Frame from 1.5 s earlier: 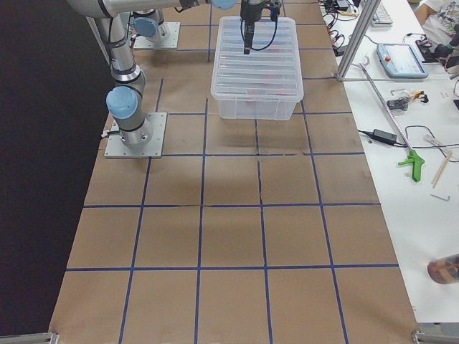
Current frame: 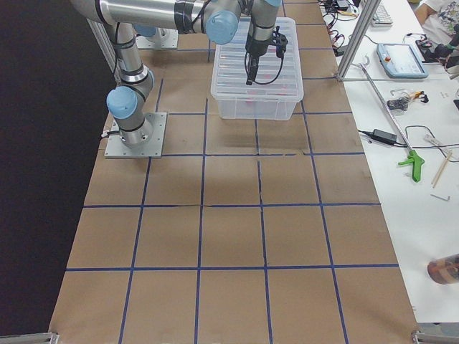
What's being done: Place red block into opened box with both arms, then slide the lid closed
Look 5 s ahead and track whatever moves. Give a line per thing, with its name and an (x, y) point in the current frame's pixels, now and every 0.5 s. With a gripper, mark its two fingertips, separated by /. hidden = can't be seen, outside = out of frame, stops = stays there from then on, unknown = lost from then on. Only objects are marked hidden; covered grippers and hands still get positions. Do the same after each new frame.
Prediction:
clear plastic box lid: (257, 57) (257, 57) (257, 57) (257, 57) (257, 57) (257, 65) (257, 73) (257, 81) (257, 84) stops
robot's right gripper: (250, 66)/(249, 82) (246, 89)/(244, 105) (246, 92)/(244, 108) (248, 95)/(248, 111) (250, 98)/(252, 113) (250, 104)/(253, 119) (249, 115)/(253, 131) (249, 126)/(253, 142) (248, 132)/(251, 148) (253, 121)/(254, 137) (259, 80)/(259, 96)

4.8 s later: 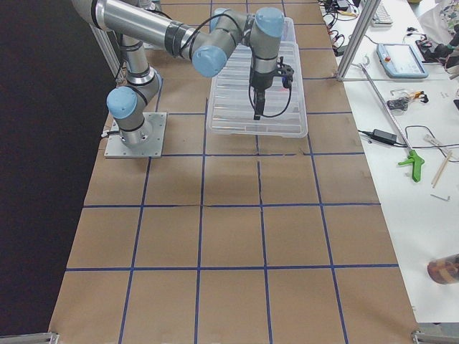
robot's left gripper: outside outside outside outside outside outside (252, 8)/(237, 7) (254, 18)/(240, 18) (256, 27)/(243, 27) (255, 30)/(244, 30) (252, 31)/(247, 31)
robot's right gripper: (257, 102)/(257, 118) (259, 62)/(259, 76) (254, 44)/(254, 58) (251, 37)/(251, 51) stops

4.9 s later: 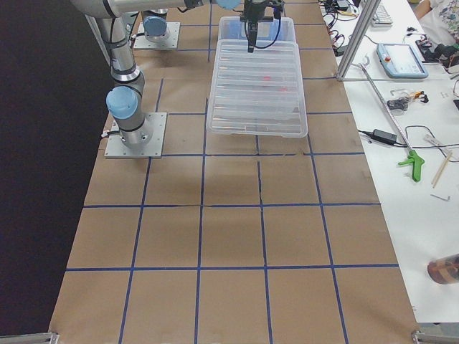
robot's left gripper: (252, 31)/(247, 31) (251, 21)/(245, 21) (243, 3)/(237, 3) outside (240, 5)/(234, 5) (248, 22)/(242, 22) (251, 37)/(245, 37) (251, 49)/(245, 50) (252, 52)/(244, 53) (260, 38)/(244, 40) (256, 19)/(239, 20)

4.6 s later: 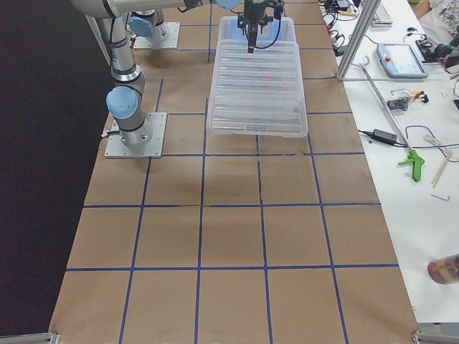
robot's left gripper: (260, 35)/(244, 36) (256, 16)/(239, 18) outside/(240, 6) outside outside stops
robot's right gripper: (250, 39)/(250, 53) (252, 41)/(251, 55) (255, 62)/(253, 77) (260, 90)/(258, 107) (260, 124)/(258, 143) (256, 142)/(255, 160) (253, 142)/(251, 160) (253, 140)/(251, 158) (247, 135)/(245, 153) (245, 129)/(243, 147) (246, 126)/(244, 144)

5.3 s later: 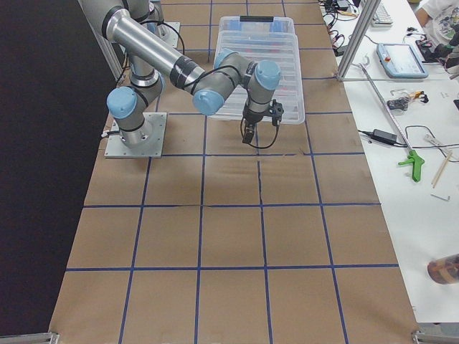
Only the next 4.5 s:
clear plastic box lid: (257, 75) (257, 72) (257, 69) (257, 66) (257, 62) (257, 58) stops
robot's right gripper: (247, 124)/(245, 142) (249, 118)/(246, 136) (247, 115)/(245, 133) (247, 110)/(244, 128) (246, 107)/(244, 123) (246, 102)/(243, 119) (249, 97)/(247, 114) (251, 68)/(250, 84) (247, 41)/(245, 56) (247, 39)/(245, 53)

